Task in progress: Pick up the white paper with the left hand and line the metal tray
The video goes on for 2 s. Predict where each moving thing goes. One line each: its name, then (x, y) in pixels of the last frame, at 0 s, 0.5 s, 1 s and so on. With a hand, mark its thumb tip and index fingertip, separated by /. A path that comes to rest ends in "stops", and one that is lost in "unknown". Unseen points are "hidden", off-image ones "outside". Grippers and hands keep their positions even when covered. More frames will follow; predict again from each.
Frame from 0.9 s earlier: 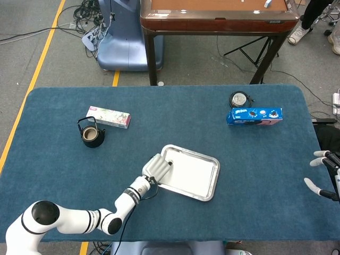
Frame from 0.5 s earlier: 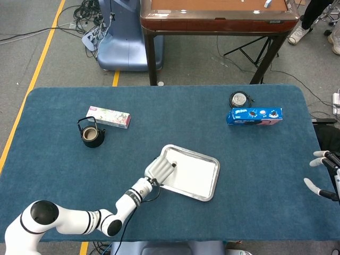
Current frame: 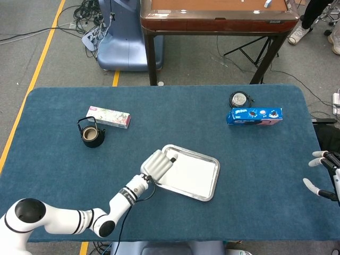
left robot hand: (165, 169)/(176, 155) (121, 155)/(137, 133) (86, 168)/(95, 148) (55, 186)/(60, 169) (44, 188)/(47, 171)
right robot hand: (304, 180)/(310, 165) (299, 181)/(304, 166) (289, 182)/(293, 168) (288, 181)/(292, 168) (285, 183)/(288, 169)

